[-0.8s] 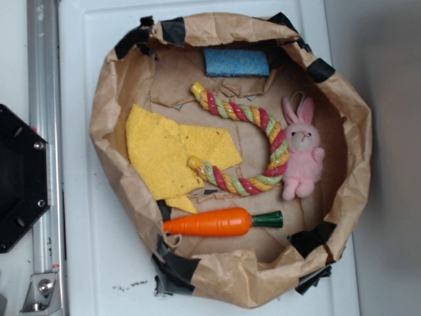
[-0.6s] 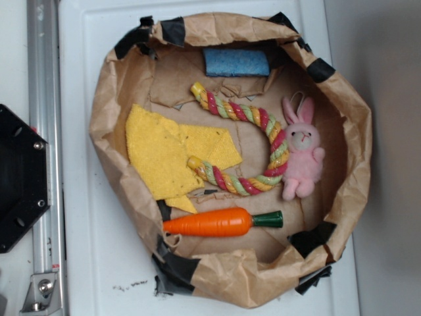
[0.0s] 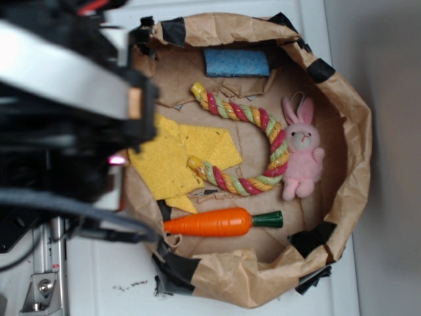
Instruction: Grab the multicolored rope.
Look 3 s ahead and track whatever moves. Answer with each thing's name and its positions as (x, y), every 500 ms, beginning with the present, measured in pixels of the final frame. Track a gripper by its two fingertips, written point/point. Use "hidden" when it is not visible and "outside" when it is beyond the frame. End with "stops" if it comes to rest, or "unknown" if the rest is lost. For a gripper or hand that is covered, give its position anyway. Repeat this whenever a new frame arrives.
multicolored twisted rope: (245, 142) (245, 142) (245, 142) (245, 142) (245, 142) (246, 147) (257, 165)
black robot gripper: (69, 194)/(76, 109) (187, 176)/(198, 98) (204, 165)/(215, 91) (234, 159)/(246, 92) (253, 149)/(266, 99) (257, 140)/(262, 122) (259, 154)/(264, 135)

